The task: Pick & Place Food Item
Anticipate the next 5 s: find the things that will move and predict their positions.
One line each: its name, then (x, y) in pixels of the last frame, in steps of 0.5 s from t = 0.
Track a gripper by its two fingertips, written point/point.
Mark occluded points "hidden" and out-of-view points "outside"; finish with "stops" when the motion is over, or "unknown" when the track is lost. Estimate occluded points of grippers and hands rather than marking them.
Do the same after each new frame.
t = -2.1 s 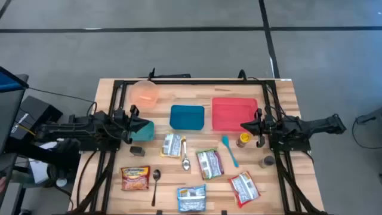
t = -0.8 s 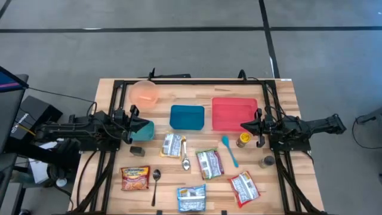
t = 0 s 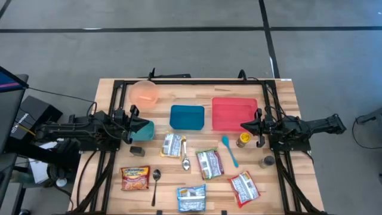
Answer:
robot's left gripper: (149, 121)/(149, 121) (149, 121)/(149, 121) (149, 122)/(149, 122) (149, 121)/(149, 121) (149, 122)/(149, 122) (149, 121)/(149, 121) (149, 121)/(149, 121) (149, 122)/(149, 122) (149, 121)/(149, 121) (149, 120)/(149, 120) (143, 116)/(143, 116)
robot's right gripper: (241, 125)/(241, 125) (241, 125)/(241, 125) (241, 125)/(241, 125) (241, 125)/(241, 125) (241, 125)/(241, 125) (241, 125)/(241, 125) (241, 125)/(241, 125) (241, 125)/(241, 125) (241, 125)/(241, 125) (241, 125)/(241, 125) (249, 117)/(249, 117)

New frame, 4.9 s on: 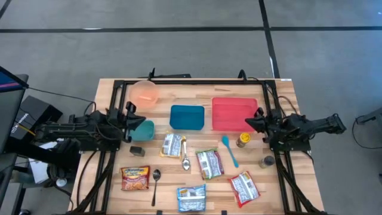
black-capped spice jar: (267, 162) (267, 162) (267, 162) (267, 162) (267, 162) (267, 162) (267, 162) (267, 162) (265, 160) (261, 155) (256, 149)
robot's left gripper: (146, 118)/(146, 118) (135, 113)/(135, 113) (143, 115)/(143, 115) (150, 117)/(150, 117) (150, 121)/(150, 121) (146, 118)/(146, 118) stops
robot's right gripper: (246, 120)/(246, 120) (256, 110)/(256, 110) (248, 117)/(248, 117) (254, 127)/(254, 127) (257, 137)/(257, 137) (268, 149)/(268, 149) (281, 162)/(281, 162) (280, 168)/(280, 168) (274, 166)/(274, 166) (268, 163)/(268, 163) (265, 158)/(265, 158)

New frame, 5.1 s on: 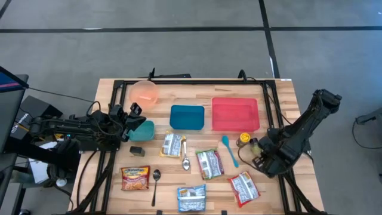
robot's right gripper: (265, 155)/(265, 155) (260, 146)/(260, 145) (256, 149)/(264, 144) (252, 152)/(260, 147) (251, 153)/(259, 148) (251, 154)/(259, 150) (249, 154)/(256, 150) (248, 155)/(256, 151) (250, 156)/(257, 153) (251, 157)/(257, 154) (253, 156)/(258, 153)

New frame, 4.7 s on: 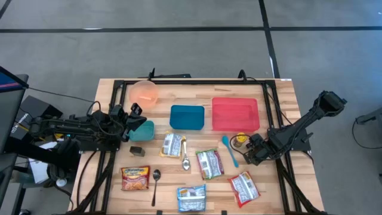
black-capped spice jar: (252, 150) (255, 142) (258, 134) (256, 116) (250, 101) (230, 104) (209, 106) (199, 107) (190, 108) stops
robot's left gripper: (147, 118)/(147, 118) (147, 118)/(147, 118) (147, 118)/(147, 118) (144, 114)/(144, 114) (144, 113)/(144, 113) (146, 114)/(146, 114) (152, 115)/(152, 115) (172, 117)/(172, 117) (174, 110)/(175, 113) (176, 104)/(177, 112) (184, 104)/(186, 112)
robot's right gripper: (252, 156)/(257, 154) (254, 154)/(260, 151) (257, 136)/(263, 133) (251, 111)/(257, 108) (247, 101)/(254, 99) (229, 102)/(235, 99) (204, 108)/(207, 103) (189, 113)/(191, 108) (186, 112)/(189, 107) (185, 113)/(186, 108) (185, 115)/(186, 110)

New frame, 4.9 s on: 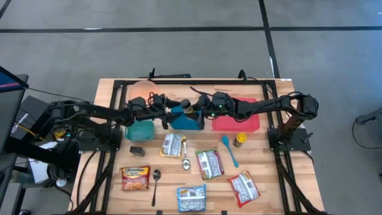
robot's left gripper: (183, 104)/(184, 113) (189, 102)/(190, 111) (190, 102)/(192, 110) (190, 103)/(192, 109) (190, 103)/(192, 109) (189, 101)/(191, 107) (187, 99)/(190, 105) (183, 98)/(187, 104) (184, 101)/(188, 106) stops
robot's right gripper: (185, 114)/(186, 109) (185, 116)/(186, 110) (185, 116)/(186, 111) (185, 116)/(186, 111) (185, 116)/(187, 109) (189, 116)/(190, 108) (197, 116)/(199, 108) (204, 115)/(208, 106) stops

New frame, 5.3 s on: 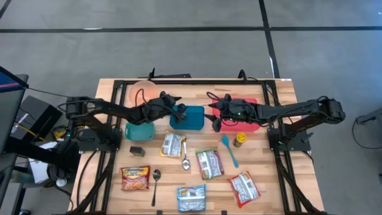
robot's left gripper: (182, 98)/(188, 106) (181, 103)/(185, 114) (183, 112)/(186, 124) stops
robot's right gripper: (204, 114)/(208, 105) (216, 117)/(221, 110) (238, 130)/(244, 124) (242, 139)/(249, 132) (241, 141)/(248, 134) (240, 140)/(247, 133) (238, 138)/(244, 131) (235, 137)/(242, 130) stops

